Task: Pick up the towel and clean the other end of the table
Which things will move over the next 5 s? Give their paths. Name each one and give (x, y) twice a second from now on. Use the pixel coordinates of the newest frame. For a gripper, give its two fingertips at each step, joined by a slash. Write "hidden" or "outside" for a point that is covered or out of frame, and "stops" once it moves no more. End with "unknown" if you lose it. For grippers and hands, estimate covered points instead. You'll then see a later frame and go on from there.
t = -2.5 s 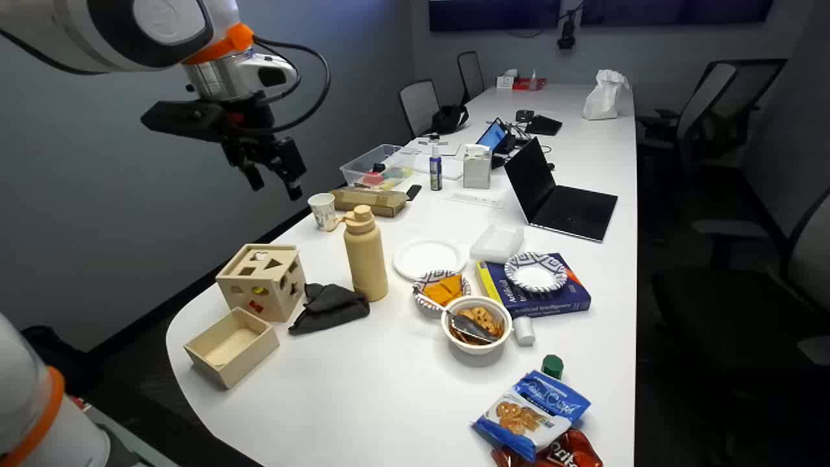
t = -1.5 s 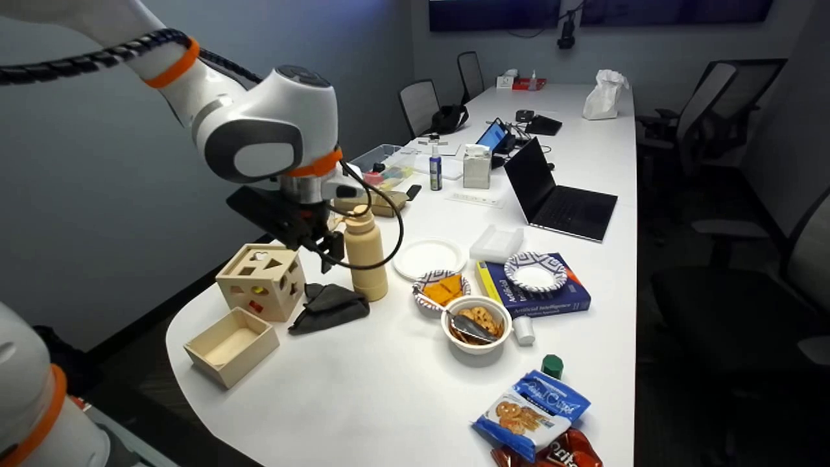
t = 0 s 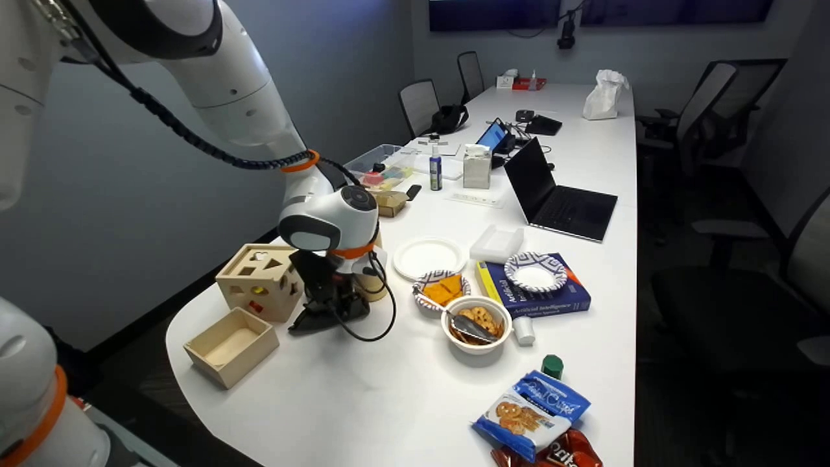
dark grey towel: (329, 307) (329, 308) (331, 310) (343, 340) (372, 363) (383, 339) (376, 334) (383, 354) (401, 362) (398, 352) (400, 381)
gripper: (344, 315)/(327, 290) (346, 319)/(337, 303) (344, 312)/(342, 309) (357, 342)/(356, 339) (383, 366)/(383, 362) (401, 340)/(400, 337) (383, 324)/(383, 321) (391, 361)/(391, 359) (414, 371)/(415, 368) (412, 349)/(413, 346) (407, 383)/(408, 380)

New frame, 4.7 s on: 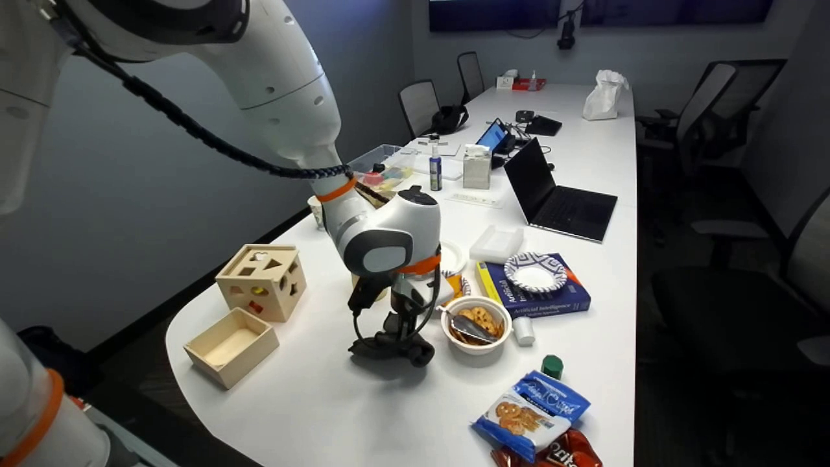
dark grey towel: (393, 349) (404, 396) (413, 387) (420, 375) (403, 376) (390, 399) (394, 401) (366, 390) (338, 386) (325, 419) (337, 399)
gripper: (406, 352)/(406, 349) (414, 404)/(415, 401) (432, 412)/(433, 409) (432, 382)/(433, 379) (416, 384)/(416, 381) (397, 419)/(398, 415) (410, 410)/(412, 407) (386, 372)/(387, 368) (349, 396)/(350, 392) (336, 436)/(338, 432) (353, 410)/(355, 406)

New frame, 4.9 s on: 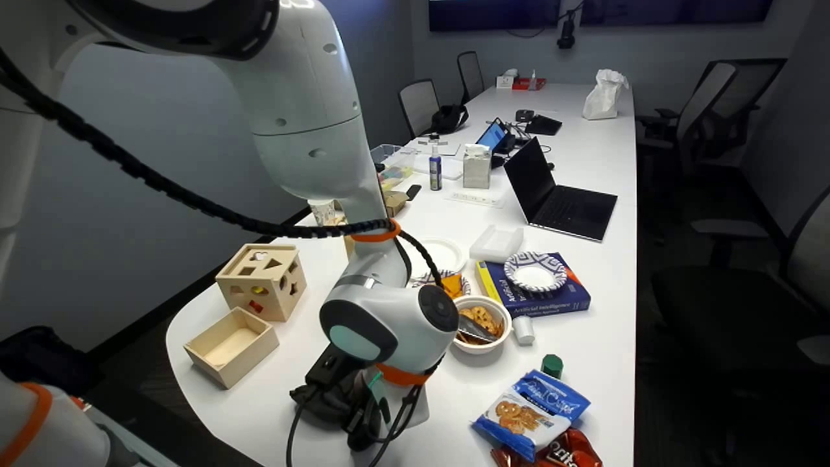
dark grey towel: (336, 410) (337, 371) (322, 366) (303, 381) (320, 372) (331, 355) (335, 345) (341, 351) (366, 349) (374, 342) (372, 346)
gripper: (348, 422)/(350, 418) (350, 377)/(351, 374) (333, 373)/(334, 370) (312, 396)/(313, 392) (327, 390)/(328, 386) (349, 356)/(349, 353) (348, 351)/(348, 348) (353, 358)/(353, 355) (379, 356)/(379, 353) (388, 346)/(388, 343) (386, 349)/(386, 346)

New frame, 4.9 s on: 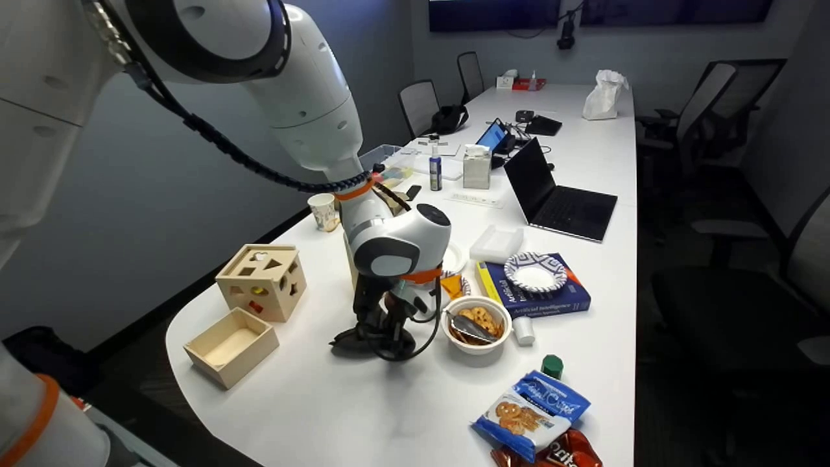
dark grey towel: (373, 341) (373, 362) (393, 392) (404, 387) (386, 356) (361, 341) (333, 335) (320, 327) stops
gripper: (387, 346)/(387, 344) (381, 371)/(382, 368) (396, 417)/(398, 413) (418, 400)/(419, 397) (395, 354)/(396, 351) (372, 346)/(373, 343) (346, 334)/(345, 331) (333, 326)/(332, 320) (337, 329)/(331, 304) (337, 342)/(330, 311) (339, 347)/(330, 314)

